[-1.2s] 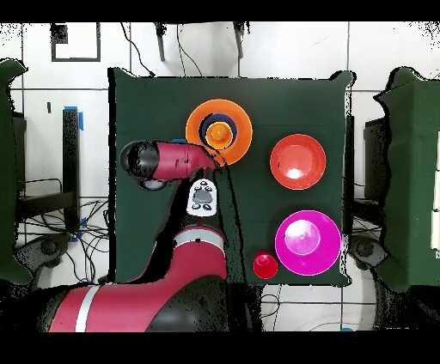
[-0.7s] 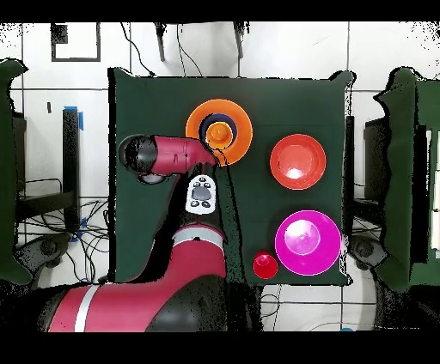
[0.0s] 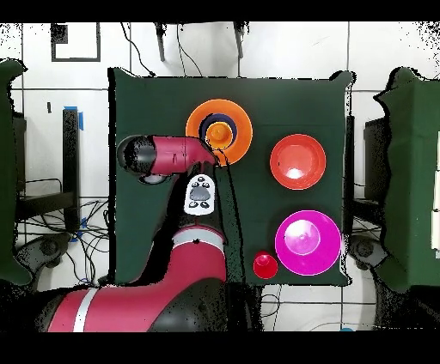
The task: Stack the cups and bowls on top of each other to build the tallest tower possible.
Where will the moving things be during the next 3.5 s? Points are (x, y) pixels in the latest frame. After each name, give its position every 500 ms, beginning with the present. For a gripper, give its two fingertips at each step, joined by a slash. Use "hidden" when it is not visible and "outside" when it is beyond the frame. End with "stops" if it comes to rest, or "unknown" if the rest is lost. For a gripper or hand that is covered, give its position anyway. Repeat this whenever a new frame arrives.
blue bowl: hidden hidden (174, 159) (173, 157) hidden hidden (170, 167) (168, 167)
gripper: (159, 167)/(172, 166) (161, 169)/(174, 168) (171, 164)/(171, 164) (170, 165)/(170, 165) (167, 174)/(167, 174) (162, 171)/(162, 171) (161, 172)/(161, 172) (157, 174)/(157, 174)

